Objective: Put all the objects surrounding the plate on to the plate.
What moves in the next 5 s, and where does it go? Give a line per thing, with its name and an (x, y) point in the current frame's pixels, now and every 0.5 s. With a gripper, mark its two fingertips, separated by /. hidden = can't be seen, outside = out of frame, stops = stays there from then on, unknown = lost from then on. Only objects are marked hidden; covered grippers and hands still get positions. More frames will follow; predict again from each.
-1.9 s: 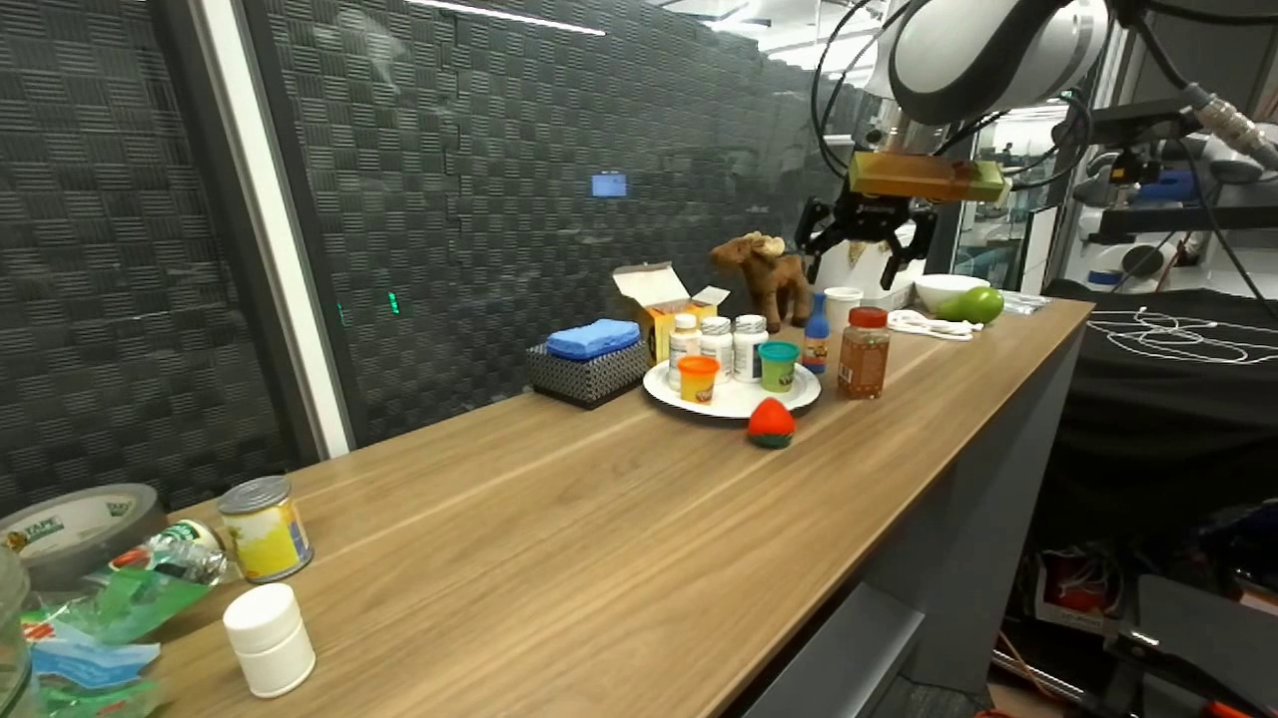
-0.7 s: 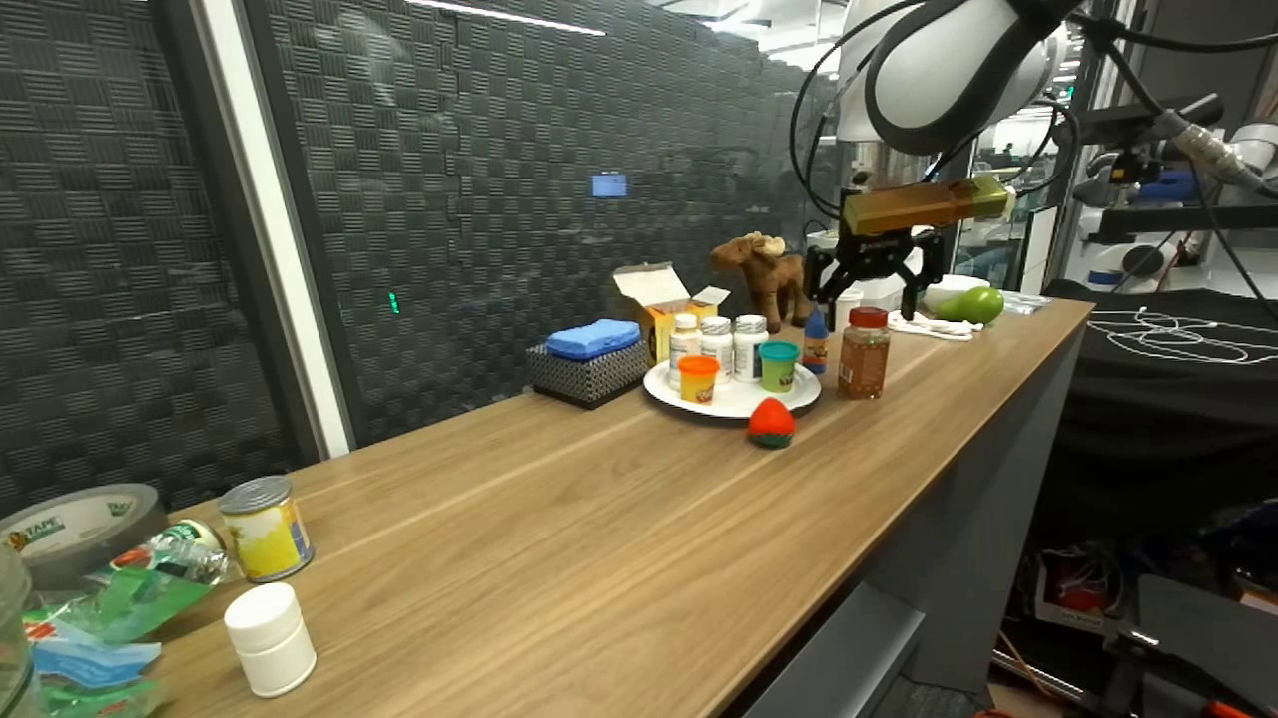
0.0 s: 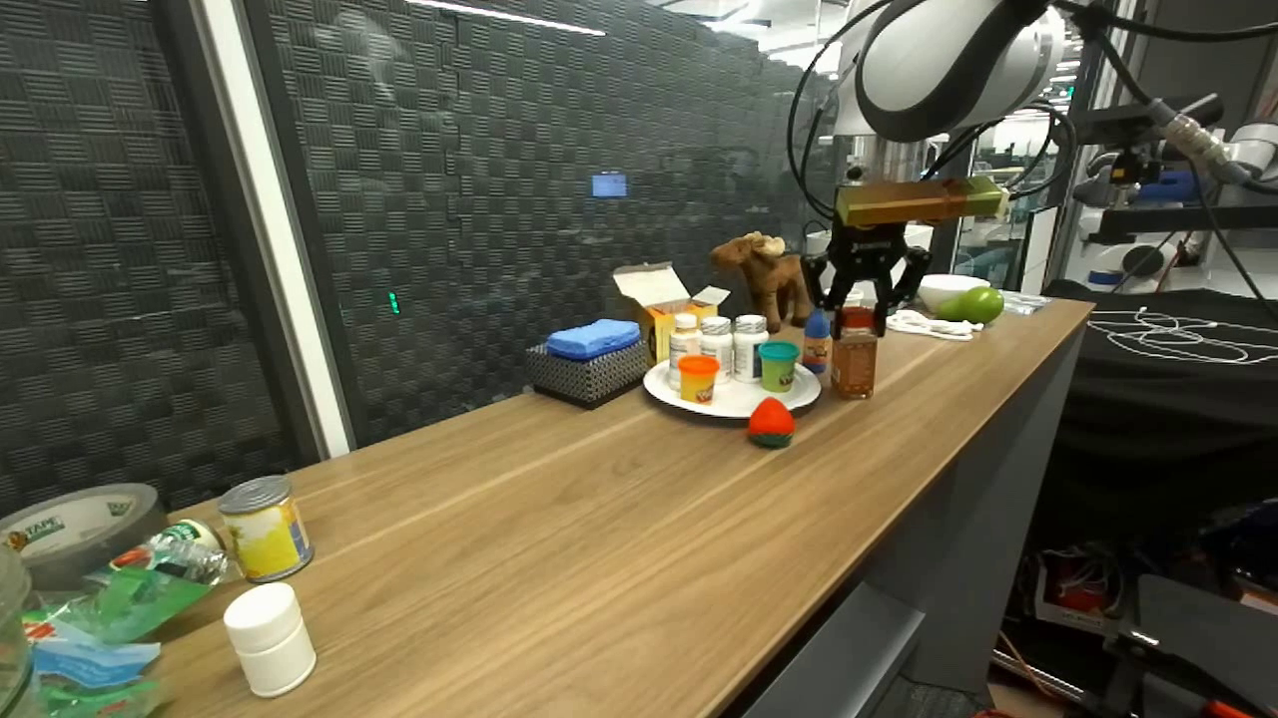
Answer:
spice jar with red lid: (855, 355) (855, 325) (822, 330) (781, 343) (731, 343) (730, 332) (749, 353) (743, 364) (729, 358) stops
gripper: (875, 336)/(838, 339) (878, 315)/(840, 318) (860, 277)/(819, 281) (801, 322)/(763, 330) (747, 322)/(712, 330) (749, 312)/(717, 319) (768, 328)/(737, 336) (763, 343)/(732, 351) (742, 336)/(712, 342) (746, 331)/(716, 338) (759, 327)/(713, 337)

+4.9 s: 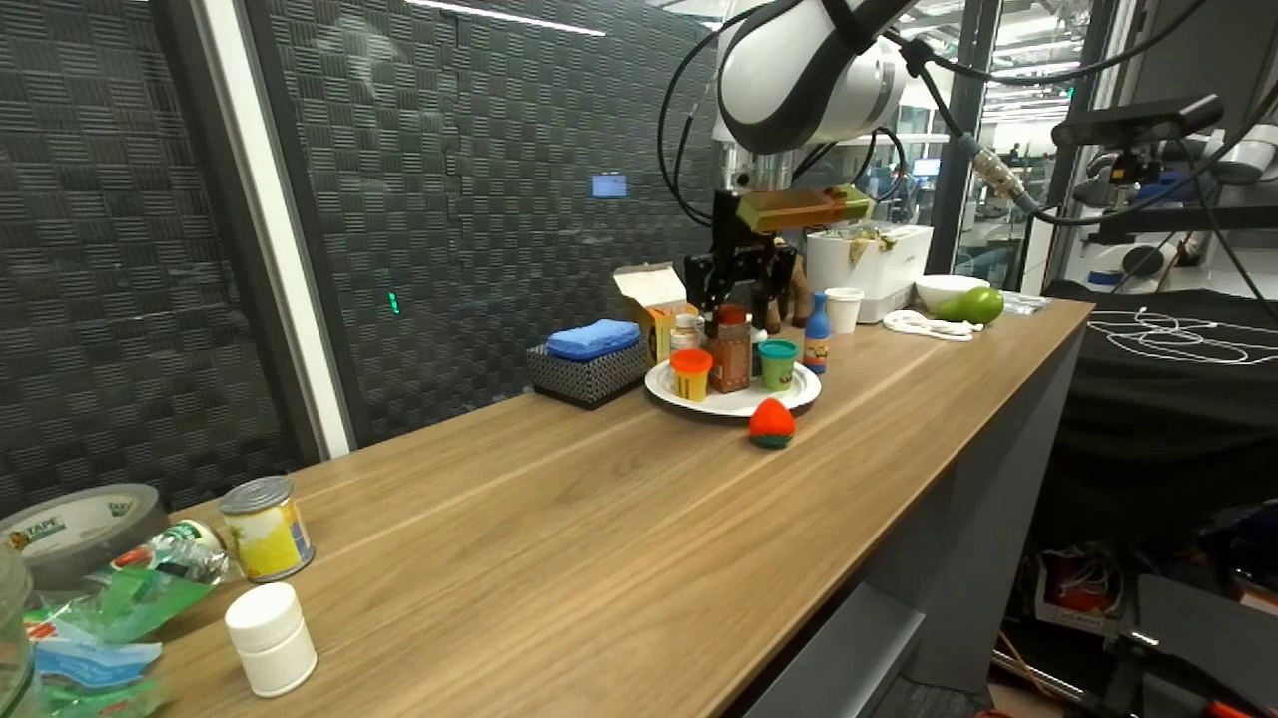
red plush strawberry: (771, 423) (771, 423) (771, 423) (764, 425) (761, 425) (760, 424) (755, 416) (749, 409) (743, 401) (735, 394) (726, 387)
gripper: (755, 328)/(713, 337) (801, 305)/(739, 316) (821, 351)/(743, 348) (783, 419)/(703, 413) (791, 425)/(711, 425) (808, 423)/(726, 425) (807, 434)/(740, 437) (786, 441)/(742, 442) (759, 396)/(716, 394) (748, 382)/(708, 380) (735, 400)/(696, 399)

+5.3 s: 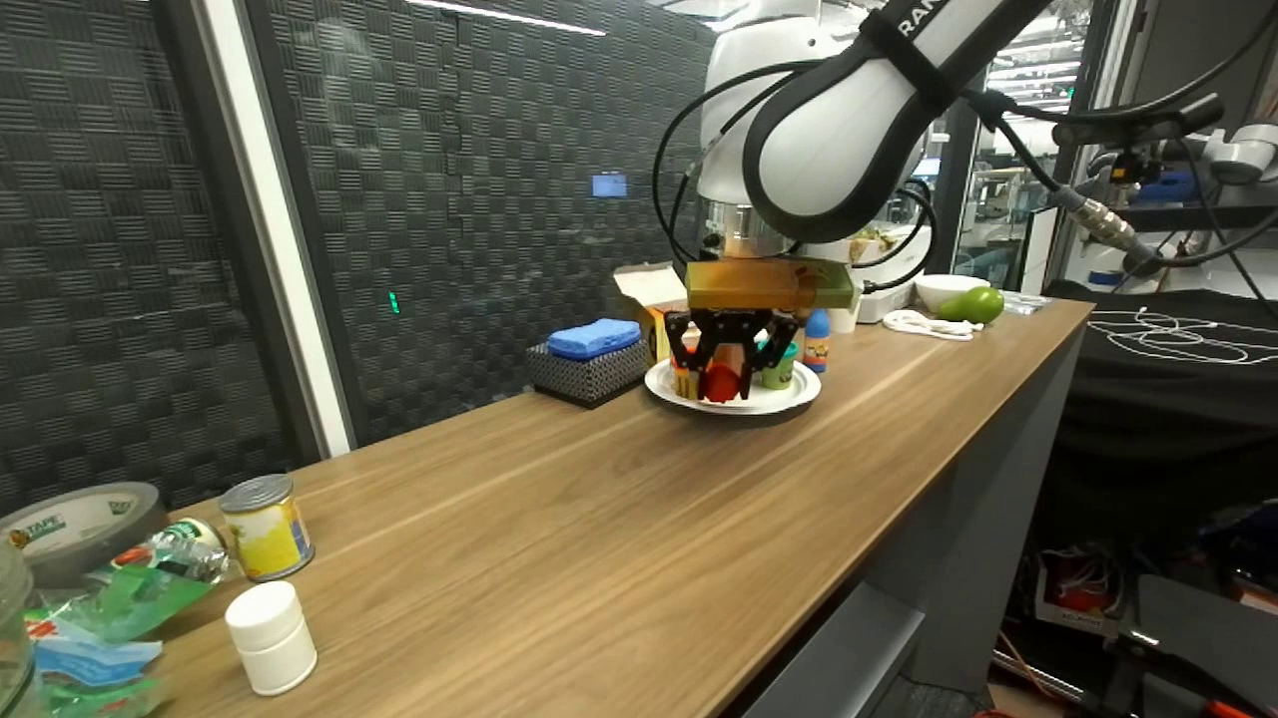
small blue bottle: (815, 337) (815, 337) (815, 337) (815, 337) (815, 337) (815, 337) (815, 337) (815, 337) (813, 336) (810, 322) (800, 297)
gripper: (740, 396)/(701, 396) (750, 400)/(687, 403) (759, 347)/(684, 343) (798, 276)/(726, 266) (835, 246)/(764, 242) (845, 260)/(778, 259) (845, 280)/(779, 278) (837, 298)/(788, 297) (821, 300)/(806, 300) (819, 292)/(805, 291) (819, 249)/(804, 247)

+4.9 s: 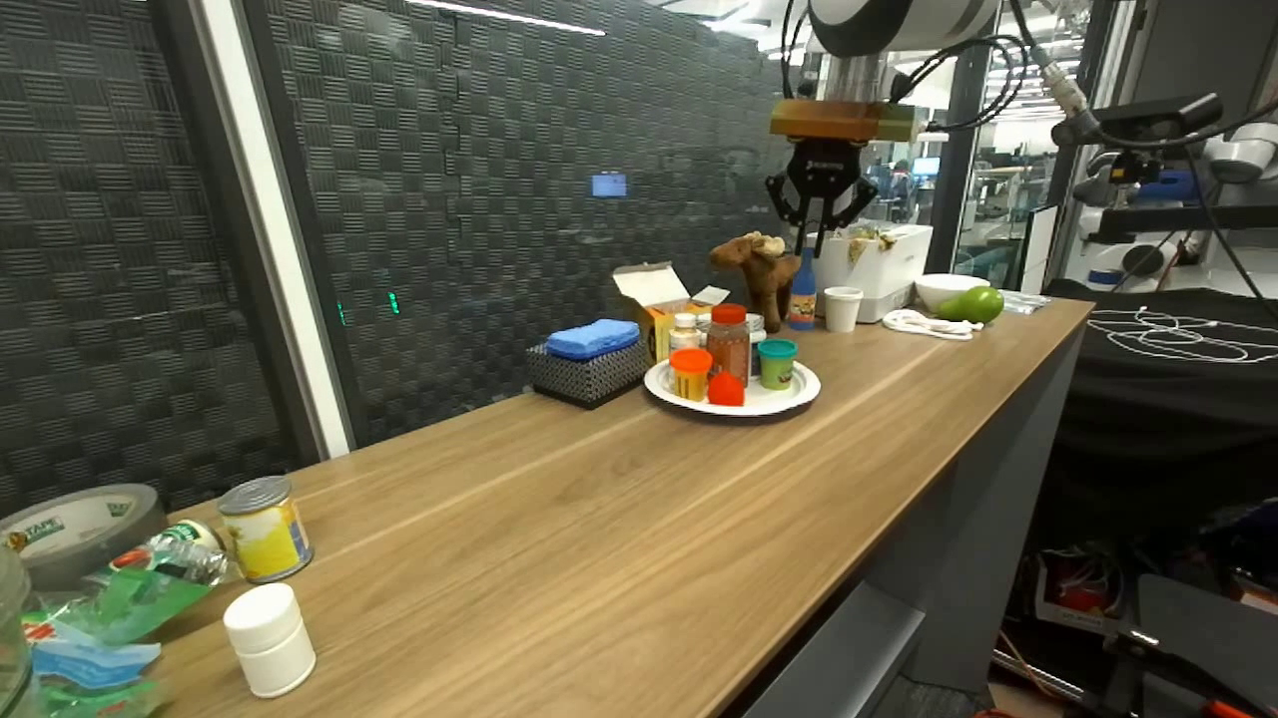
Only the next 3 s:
small blue bottle: (803, 293) (794, 308) (785, 323) (776, 341) (768, 360) stops
gripper: (816, 257)/(802, 255) (820, 255)/(804, 252) (800, 282)/(783, 280) (786, 306)/(769, 304) (780, 323)/(764, 323) (770, 325)/(751, 325) (804, 304)/(743, 299)

